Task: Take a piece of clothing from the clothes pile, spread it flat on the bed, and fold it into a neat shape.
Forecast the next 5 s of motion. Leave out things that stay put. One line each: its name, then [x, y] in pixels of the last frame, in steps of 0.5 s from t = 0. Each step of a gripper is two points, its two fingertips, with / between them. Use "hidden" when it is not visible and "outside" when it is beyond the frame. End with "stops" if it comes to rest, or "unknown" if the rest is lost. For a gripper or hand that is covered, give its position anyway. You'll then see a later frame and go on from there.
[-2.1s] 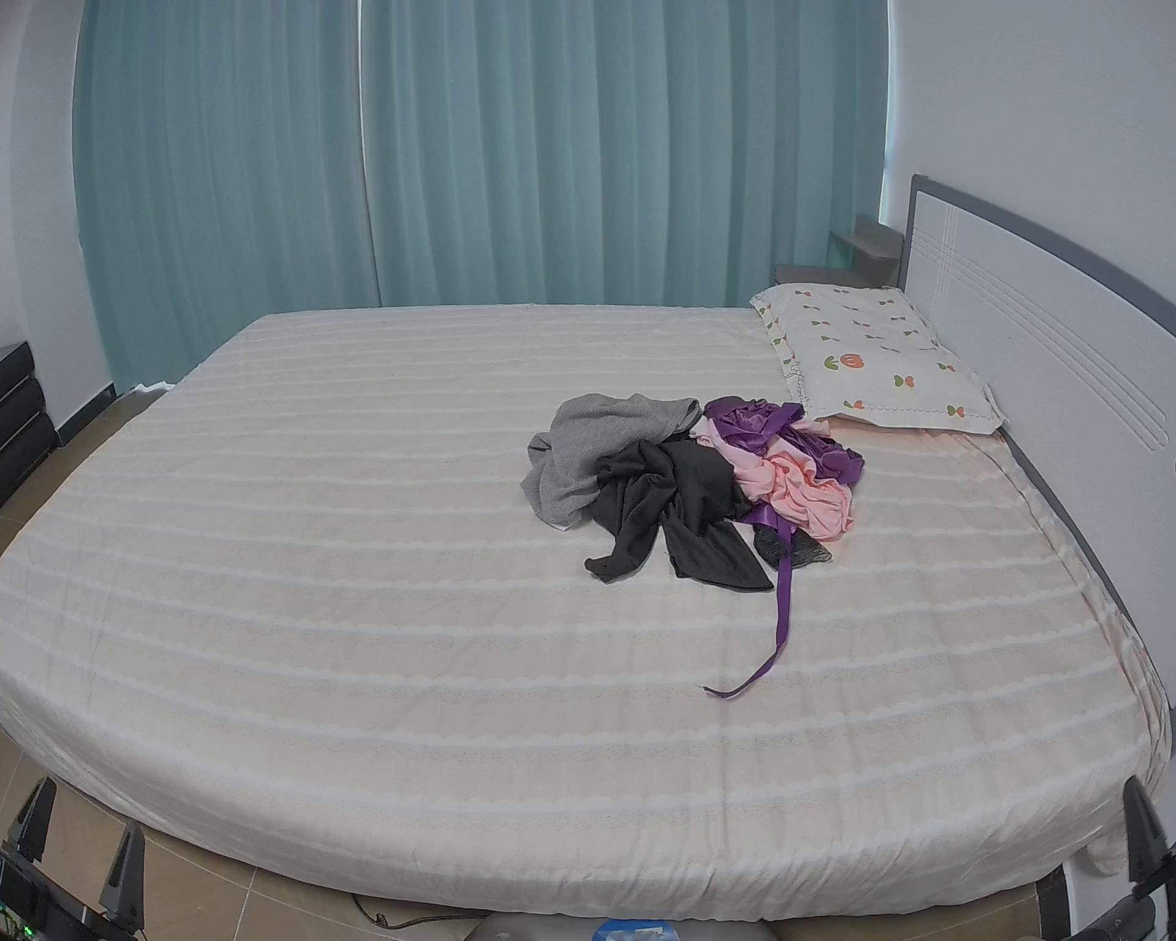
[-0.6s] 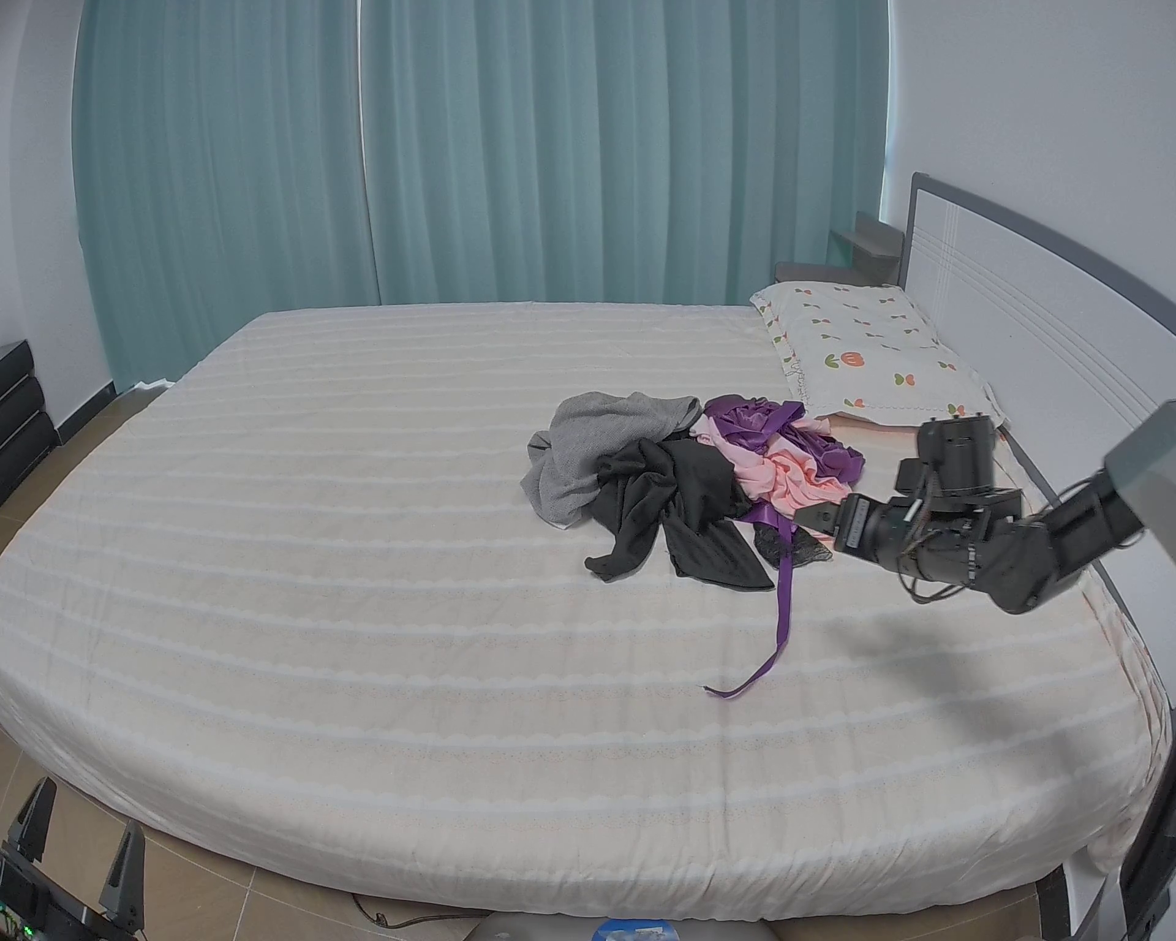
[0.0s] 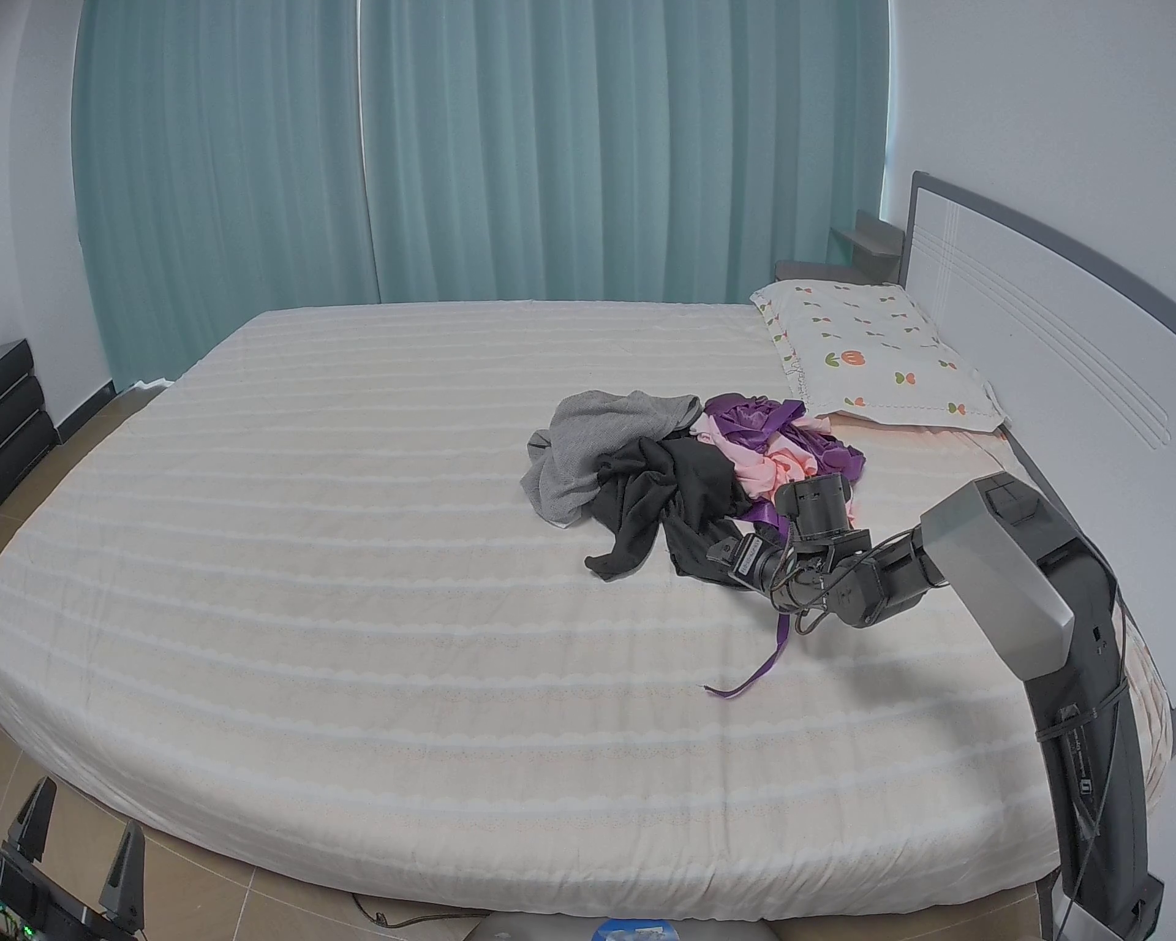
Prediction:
black shirt: [676, 509] [675, 508] [675, 508] [675, 510] [678, 526] [696, 550] [739, 568] [745, 562] [746, 562] [750, 558] [753, 553]
robot's left gripper: [54, 782]/[136, 825] [54, 782]/[136, 825] [54, 782]/[136, 825] [54, 782]/[136, 825] [54, 782]/[136, 825] [54, 782]/[136, 825] [37, 760]/[107, 807] [79, 681]/[157, 730] [248, 659]/[336, 692] [478, 662]/[573, 682] [557, 640]/[647, 653]
robot's right gripper: [715, 557]/[774, 592] [714, 550]/[769, 587] [736, 572]/[749, 582] [743, 582]/[747, 585] [750, 608]/[754, 612] [775, 542]/[779, 546] [830, 370]/[831, 375] [831, 350]/[832, 355] [818, 364]/[819, 369] [818, 357]/[820, 362] [842, 332]/[842, 337]

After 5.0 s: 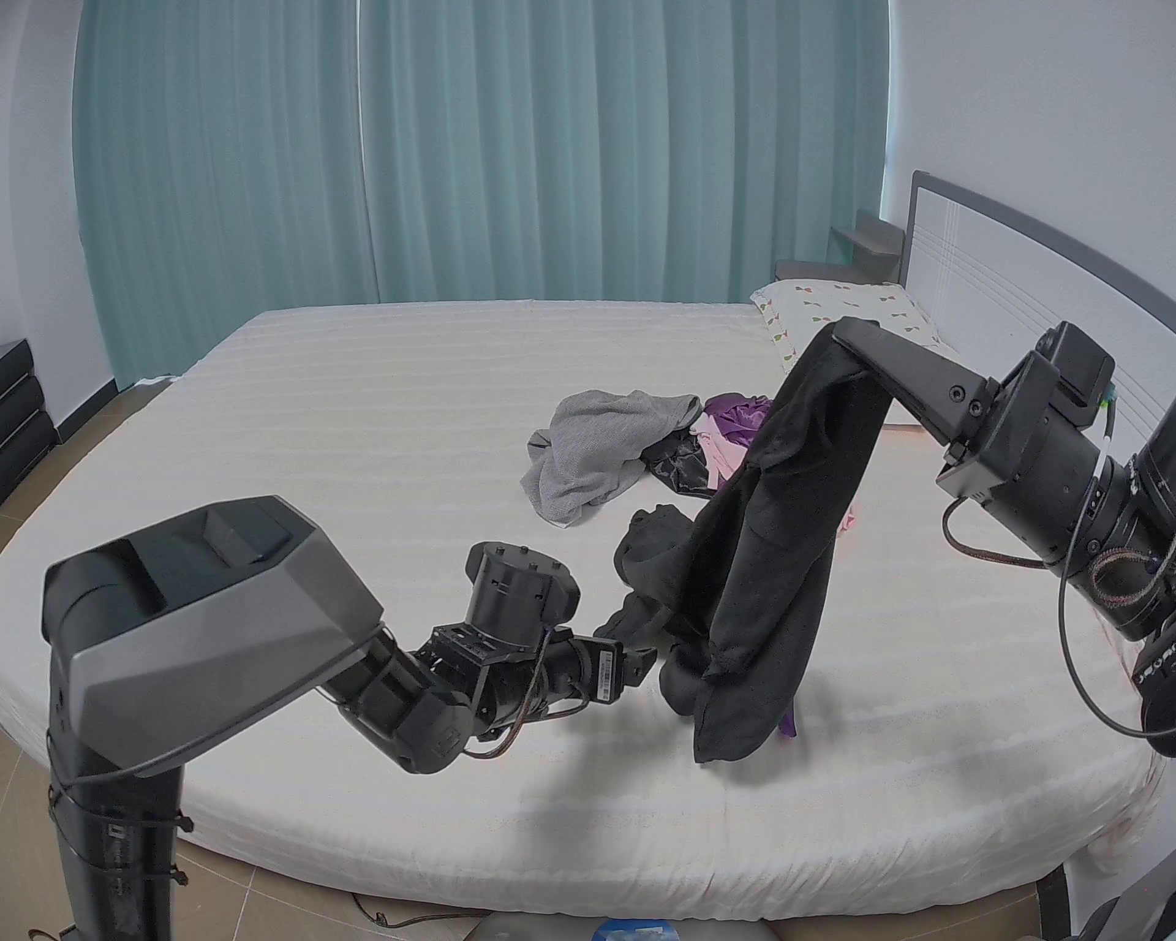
black shirt: [753, 553] [759, 555] [753, 566] [713, 605] [692, 610] [655, 667] [639, 675] [635, 667] [640, 660] [665, 665] [687, 670]
robot's left gripper: [557, 640]/[647, 653] [590, 626]/[669, 633] [592, 623]/[597, 623] [520, 565]/[526, 564] [469, 502]/[475, 498] [507, 642]/[512, 638] [511, 677]/[516, 673] [505, 682]/[509, 678] [483, 664]/[487, 660] [465, 653]/[469, 649] [446, 645]/[449, 641]
robot's right gripper: [842, 332]/[842, 337] [850, 319]/[850, 324] [855, 336]/[856, 341] [820, 377]/[822, 381] [823, 376]/[825, 380] [743, 554]/[746, 557] [747, 585]/[750, 588] [753, 577]/[756, 580] [757, 573]/[760, 576] [771, 563]/[775, 566] [771, 543]/[777, 547]

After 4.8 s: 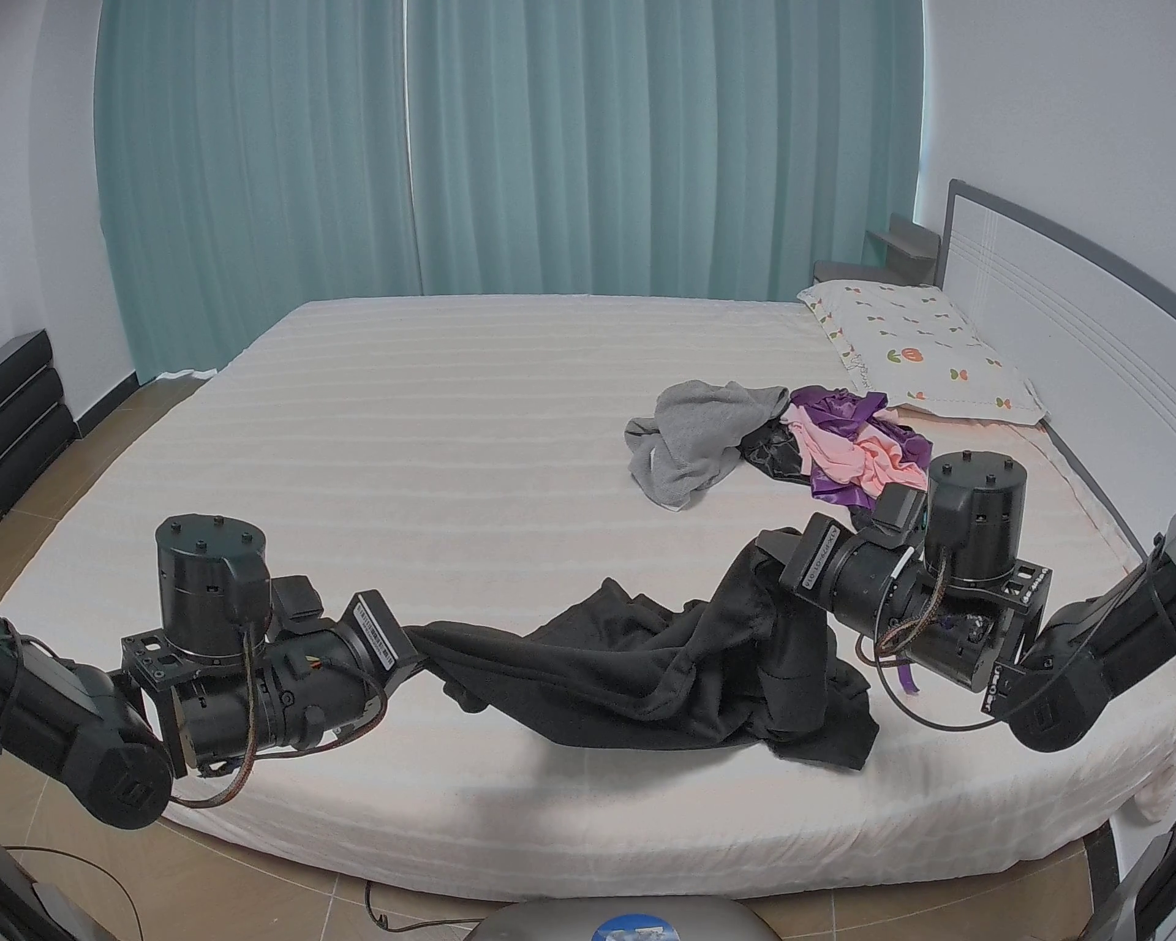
black shirt: [676, 669] [704, 673] [713, 675] [716, 676] [711, 675] [700, 662] [692, 584] [684, 546] [670, 574] [656, 623] [649, 663]
robot's left gripper: [450, 646]/[454, 641] [443, 645]/[447, 641] [442, 641]/[445, 637] [441, 640]/[445, 636] [421, 632]/[425, 627] [402, 654]/[406, 649] [343, 567]/[347, 562] [371, 412]/[375, 405] [425, 408]/[429, 403] [451, 443]/[455, 438] [483, 495]/[489, 488]
robot's right gripper: [764, 543]/[769, 546] [778, 538]/[783, 542] [776, 536]/[781, 540] [776, 536]/[781, 540] [787, 532]/[792, 536] [848, 508]/[852, 512] [994, 352]/[995, 360] [957, 243]/[960, 250] [874, 276]/[878, 281] [824, 343]/[828, 347] [794, 438]/[799, 442]

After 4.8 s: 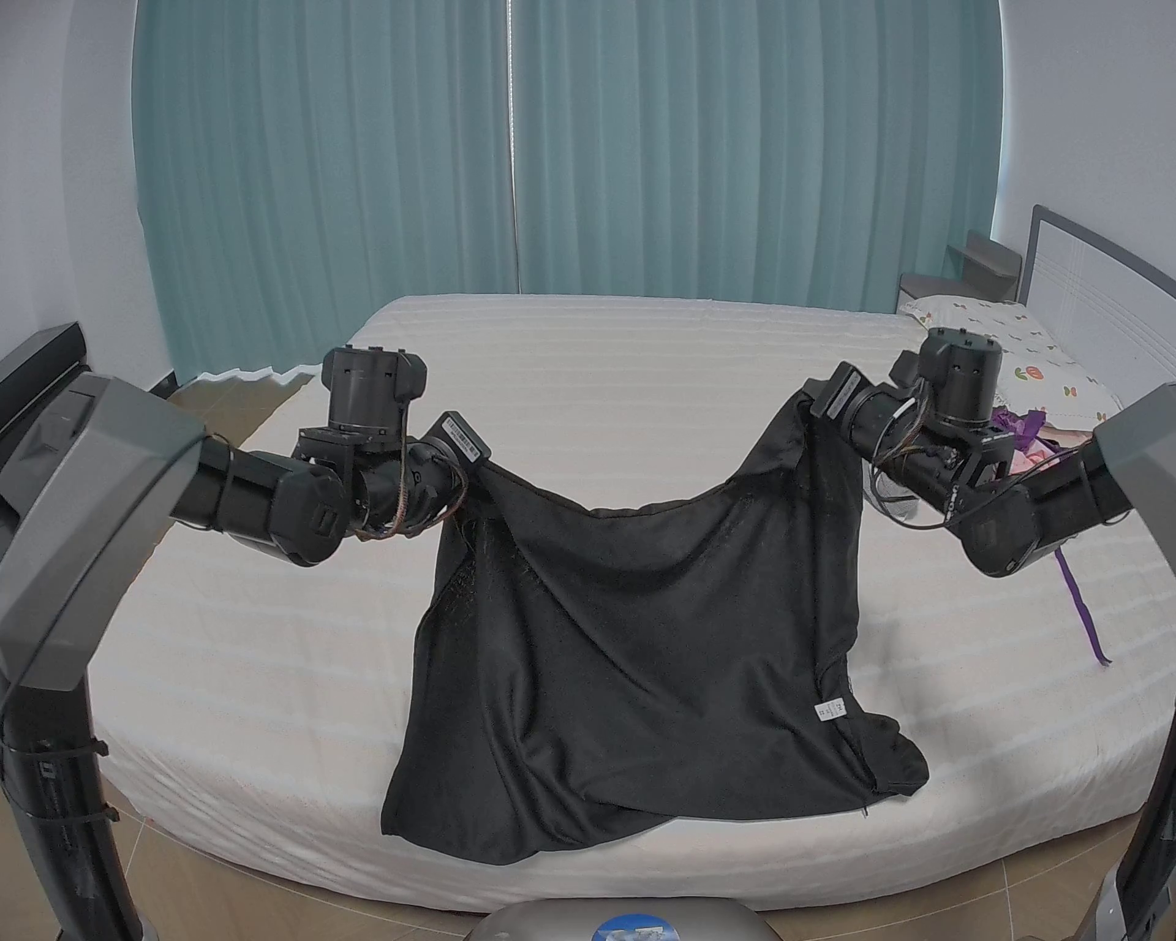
black shirt: [650, 652] [647, 678] [644, 703] [643, 708] [643, 708] [633, 708] [607, 712] [594, 715] [594, 714] [600, 709] [608, 704]
robot's left gripper: [472, 471]/[476, 467] [463, 558]/[519, 506] [429, 644]/[491, 592] [415, 671]/[481, 617] [410, 671]/[458, 600] [410, 690]/[457, 616] [406, 685]/[451, 610] [399, 679]/[439, 600] [397, 679]/[437, 600] [398, 634]/[435, 556] [411, 608]/[452, 542]
robot's right gripper: [808, 394]/[812, 397] [764, 495]/[804, 522] [795, 539]/[847, 579] [814, 561]/[866, 601] [820, 578]/[864, 630] [819, 597]/[863, 650] [800, 599]/[846, 650] [758, 605]/[809, 652] [746, 584]/[784, 616] [775, 503]/[778, 506] [755, 520]/[805, 555]

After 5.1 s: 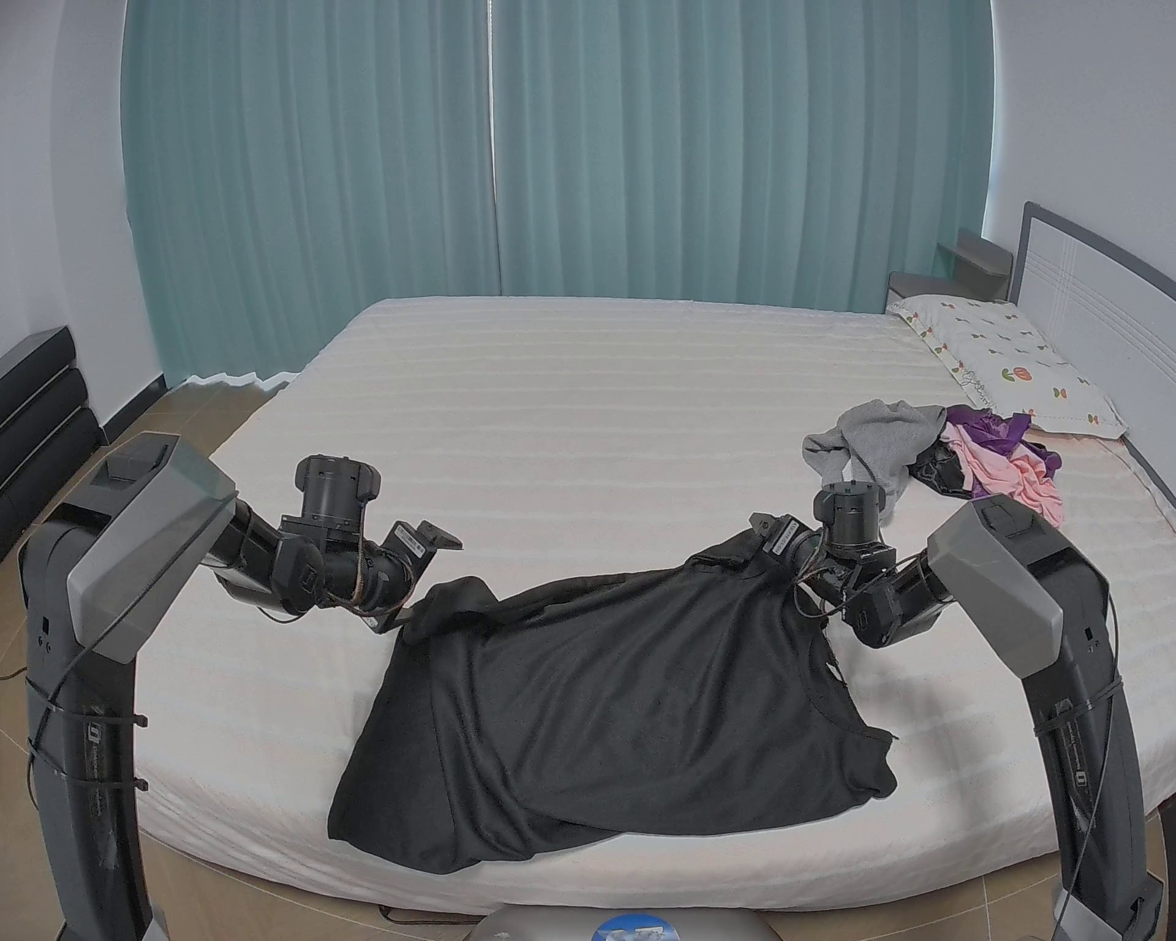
black shirt: [608, 704] [608, 702] [608, 701] [599, 690] [594, 691] stops
robot's left gripper: [416, 614]/[459, 549] [434, 619]/[471, 576] [438, 583]/[441, 579] [402, 502]/[404, 498] [388, 516]/[408, 472] [383, 575]/[419, 514] [373, 599]/[413, 541] [363, 608]/[407, 556] [384, 555]/[388, 550] [363, 507]/[367, 502] [348, 562]/[385, 505]
robot's right gripper: [759, 523]/[811, 560] [787, 522]/[837, 561] [788, 522]/[839, 561] [789, 519]/[836, 561] [782, 532]/[831, 574] [780, 549]/[829, 589] [779, 560]/[828, 600] [776, 567]/[825, 606] [772, 570]/[822, 609] [776, 560]/[825, 600] [784, 548]/[831, 589]

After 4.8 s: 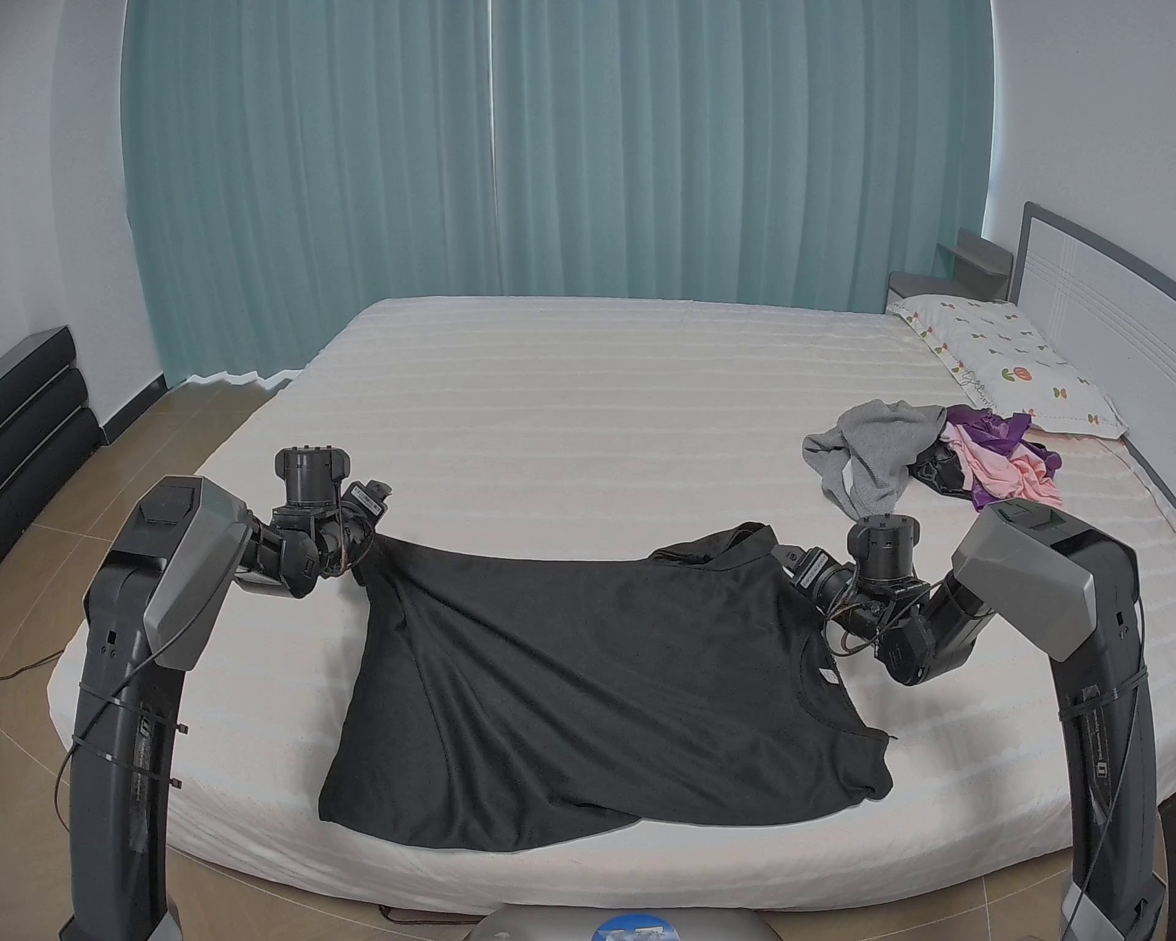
black shirt: [590, 686] [590, 686] [590, 678] [591, 660] [592, 644] [592, 638] [592, 638] [588, 638] [579, 640] [575, 636] [575, 629]
robot's left gripper: [348, 545]/[385, 494] [338, 590]/[374, 528] [325, 662]/[360, 595] [338, 761]/[380, 694] [325, 772]/[374, 712] [333, 763]/[394, 719] [340, 762]/[403, 727] [349, 765]/[354, 762] [305, 770]/[309, 768] [283, 744]/[288, 742] [284, 711]/[288, 707]
robot's right gripper: [779, 555]/[827, 596] [792, 551]/[838, 593] [822, 599]/[867, 643] [856, 658]/[898, 696] [855, 670]/[897, 709] [851, 674]/[893, 712] [851, 673]/[893, 711] [851, 675]/[893, 713] [835, 687]/[879, 723] [816, 684]/[859, 717] [826, 628]/[829, 630]

